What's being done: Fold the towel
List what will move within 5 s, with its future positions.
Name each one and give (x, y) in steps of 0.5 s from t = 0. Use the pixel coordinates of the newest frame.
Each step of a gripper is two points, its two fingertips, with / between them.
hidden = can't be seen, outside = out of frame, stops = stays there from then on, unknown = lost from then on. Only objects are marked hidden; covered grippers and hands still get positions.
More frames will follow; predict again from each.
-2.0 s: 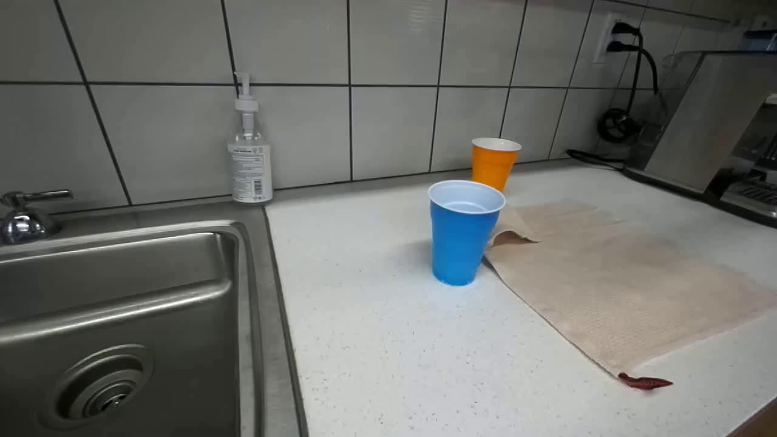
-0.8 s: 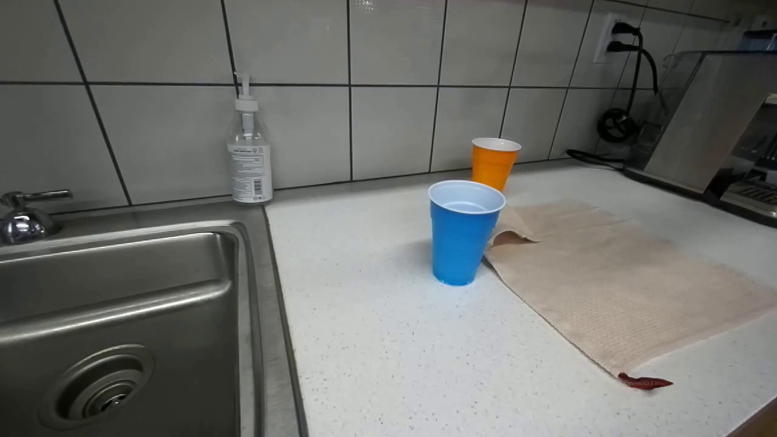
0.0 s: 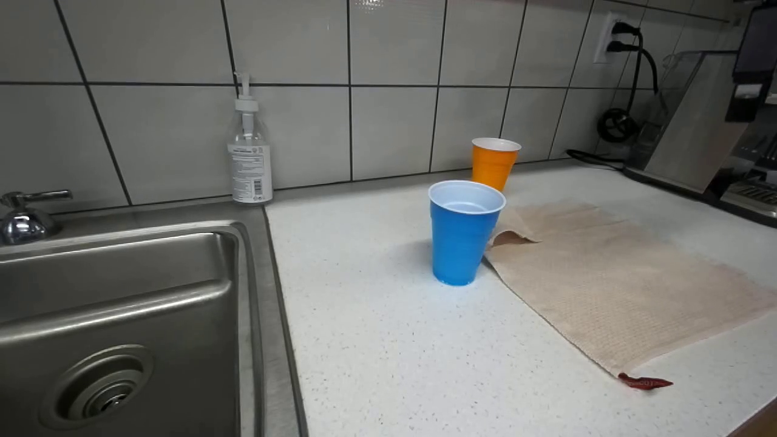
gripper: (745, 108)/(742, 121) (708, 124)/(707, 143) (668, 141)/(668, 166) (652, 151)/(651, 178) (647, 153)/(643, 180) (619, 180)/(607, 212) (589, 189)/(572, 223) (561, 195)/(542, 230) (545, 203)/(529, 239) (540, 207)/(524, 242) (535, 206)/(519, 241)

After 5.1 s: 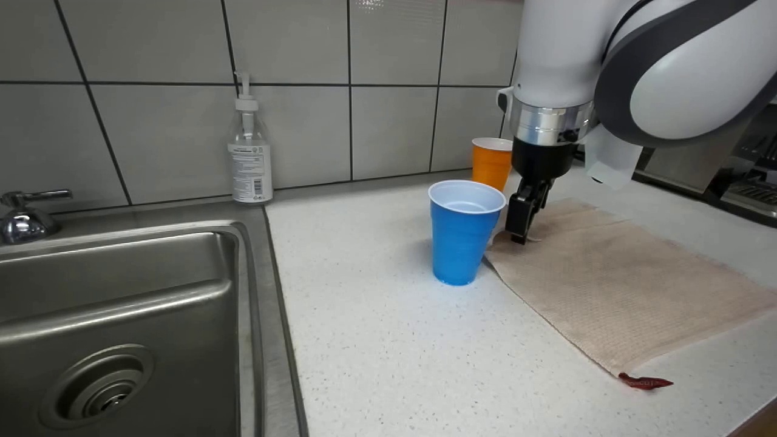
beige towel: (618, 277) (618, 277) (619, 277) (619, 277) (623, 276) (627, 275) (634, 273) (642, 271) (651, 270) (658, 269) (665, 269)
gripper: (534, 206)/(519, 241) (526, 221)/(519, 236) (523, 228)/(523, 229) (524, 222)/(523, 223) (540, 197)/(540, 198) (578, 201)/(578, 202) (608, 196)/(608, 197) (644, 194)/(643, 195) (674, 189)/(674, 190) (703, 182)/(702, 183) (735, 190)/(735, 191)

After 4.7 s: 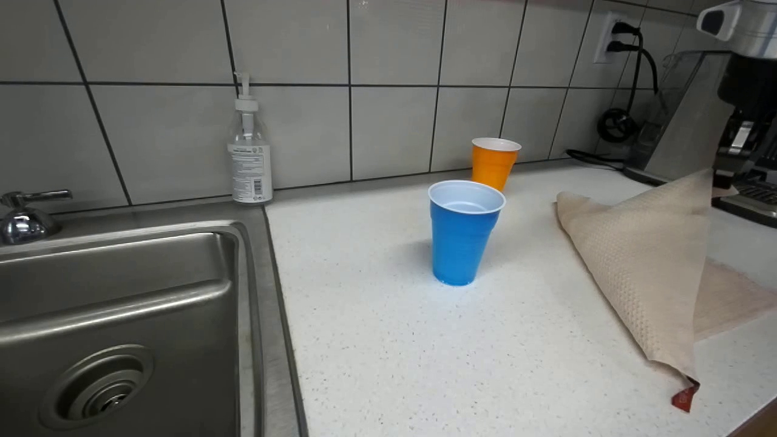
beige towel: (662, 268) (668, 271) (673, 274) (676, 283) (676, 291) stops
gripper: (718, 183)/(718, 184) (749, 196)/(748, 197) (767, 206)/(767, 208) outside outside outside outside outside/(766, 244) (697, 200)/(668, 221) (649, 192)/(615, 207) (635, 190)/(600, 203)

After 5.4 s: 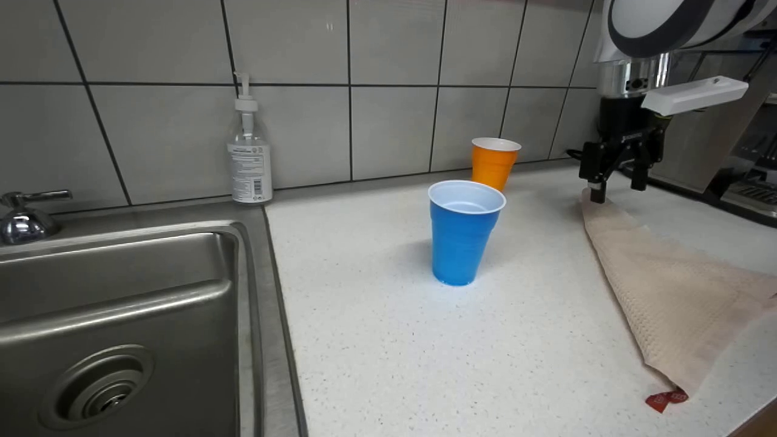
beige towel: (676, 296) (676, 296) (676, 296) (676, 296) (676, 296) (676, 296) (676, 296) (676, 296) (675, 294) (667, 282) (655, 267)
gripper: (635, 189)/(600, 202) (635, 189)/(600, 202) (630, 193)/(594, 204) (619, 196)/(581, 201) (610, 195)/(573, 198) (607, 191)/(570, 194) (609, 195)/(571, 198) (599, 201)/(580, 202) (592, 202)/(591, 202) (594, 190)/(593, 190) (594, 179)/(593, 179)

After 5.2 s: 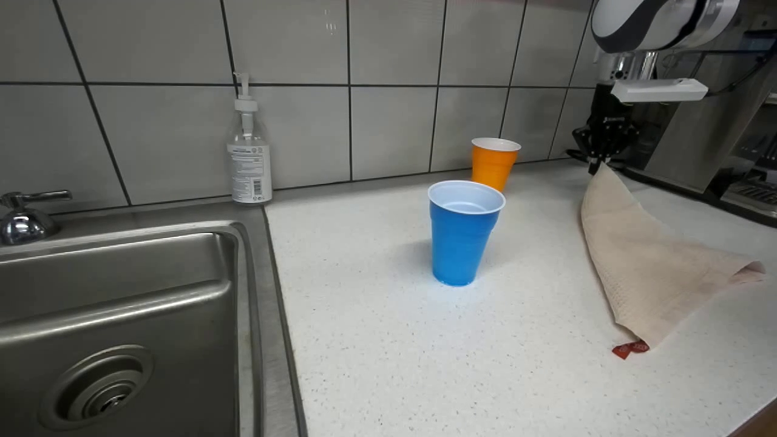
beige towel: (651, 261) (649, 256) (648, 251) (648, 246) (650, 245) (653, 245) (655, 248) (657, 257) (659, 267) (661, 276) (664, 284)
gripper: (595, 174)/(594, 174) (600, 159)/(599, 159) (610, 155)/(608, 156) (627, 153)/(626, 153) (651, 160)/(650, 160) (674, 160)/(672, 160) (690, 162)/(689, 162) (696, 178)/(695, 178) (693, 207)/(693, 207) (698, 234)/(697, 235) (708, 254)/(707, 255)

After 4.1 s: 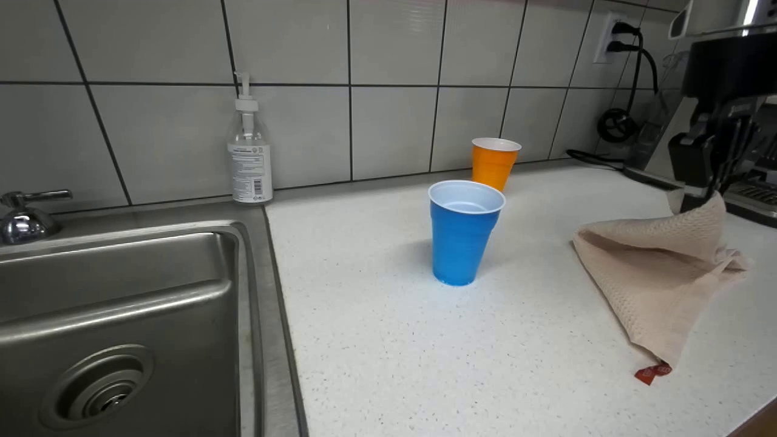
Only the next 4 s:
beige towel: (659, 269) (662, 278) (665, 287) (667, 293) (667, 296) stops
gripper: (694, 215)/(693, 215) (700, 240)/(699, 241) (711, 259)/(710, 260) (721, 271)/(712, 281) (734, 259)/(705, 286) (748, 251)/(711, 278) (766, 236)/(727, 256) outside/(756, 240) outside/(764, 236)

